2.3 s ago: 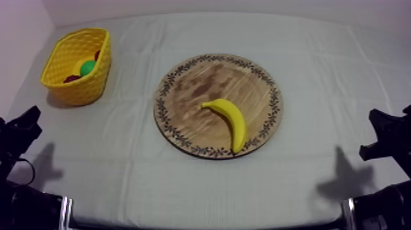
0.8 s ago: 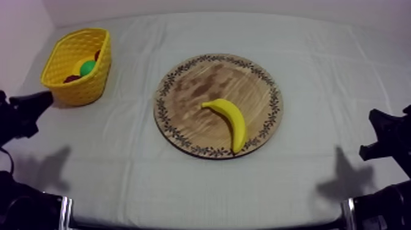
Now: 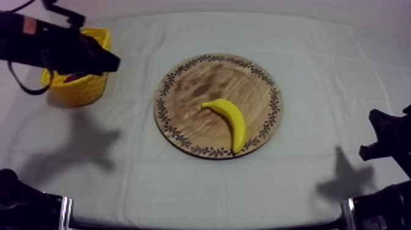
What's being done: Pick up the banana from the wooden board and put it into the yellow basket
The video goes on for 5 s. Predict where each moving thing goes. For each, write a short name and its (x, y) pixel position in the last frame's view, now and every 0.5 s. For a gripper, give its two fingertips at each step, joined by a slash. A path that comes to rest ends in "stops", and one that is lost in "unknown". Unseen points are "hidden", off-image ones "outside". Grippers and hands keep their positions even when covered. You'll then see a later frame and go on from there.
yellow banana: (231, 120) (231, 120) (231, 120) (231, 120) (231, 120) (231, 120) (231, 120) (231, 120) (232, 119) (230, 120) (231, 105)
robot's left gripper: (116, 67)/(116, 67) (183, 80)/(183, 80) (224, 87)/(224, 87) (225, 85)/(225, 85) (235, 89)/(232, 101) (233, 76)/(224, 122) (233, 97)/(221, 141) (236, 93)/(225, 132) (234, 100)/(222, 134) (230, 110)/(224, 127) (232, 106)/(228, 121)

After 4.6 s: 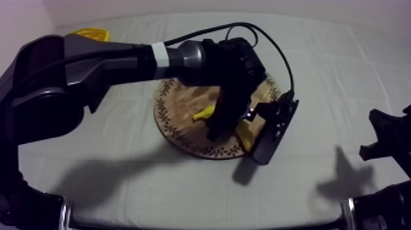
yellow banana: (230, 120) (231, 101) (232, 82) (233, 63) (175, 46) (117, 30) (71, 24) (49, 28) (66, 55) (74, 66) (77, 69)
robot's left gripper: (230, 111)/(225, 126) (235, 102)/(230, 117) (239, 85)/(237, 104) (221, 56)/(227, 73) (170, 32)/(180, 44) (115, 22)/(128, 27) (67, 25)/(80, 25) (42, 31)/(55, 28) (60, 57)/(73, 55) (62, 69)/(85, 66) (52, 62)/(81, 57)

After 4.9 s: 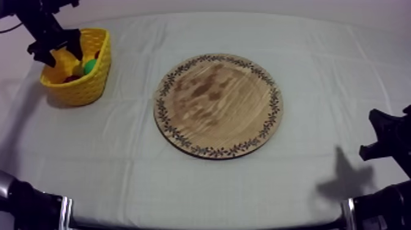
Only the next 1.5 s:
robot's left gripper: (54, 65)/(83, 60) (47, 55)/(70, 51) (40, 63)/(56, 62) (35, 104)/(39, 104)

